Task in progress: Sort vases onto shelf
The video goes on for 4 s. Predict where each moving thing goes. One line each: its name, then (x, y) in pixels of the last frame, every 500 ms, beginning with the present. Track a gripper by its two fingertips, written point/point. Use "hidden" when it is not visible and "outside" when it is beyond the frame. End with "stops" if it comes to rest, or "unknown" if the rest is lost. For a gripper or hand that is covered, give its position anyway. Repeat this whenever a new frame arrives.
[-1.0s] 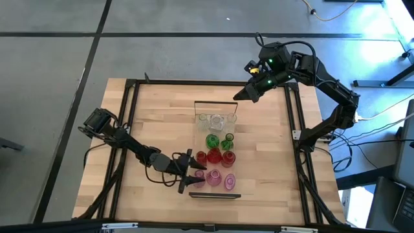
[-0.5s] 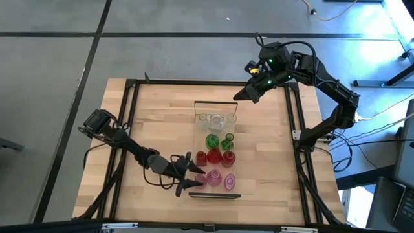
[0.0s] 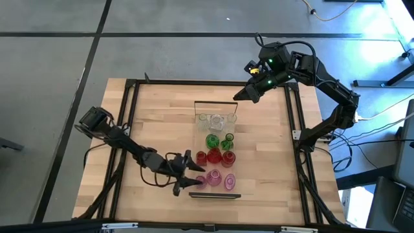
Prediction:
robot's left gripper: (205, 172)/(203, 182) (186, 134)/(184, 144) (177, 105)/(176, 112) (172, 106)/(172, 110) (168, 115)/(168, 118) (170, 126)/(171, 129) (168, 133)/(170, 140) stops
robot's right gripper: (233, 99)/(235, 97) (249, 91)/(250, 87) (277, 90)/(278, 87) (281, 102)/(280, 101) (265, 117)/(264, 116) (257, 127)/(258, 126) (255, 130)/(255, 128) stops

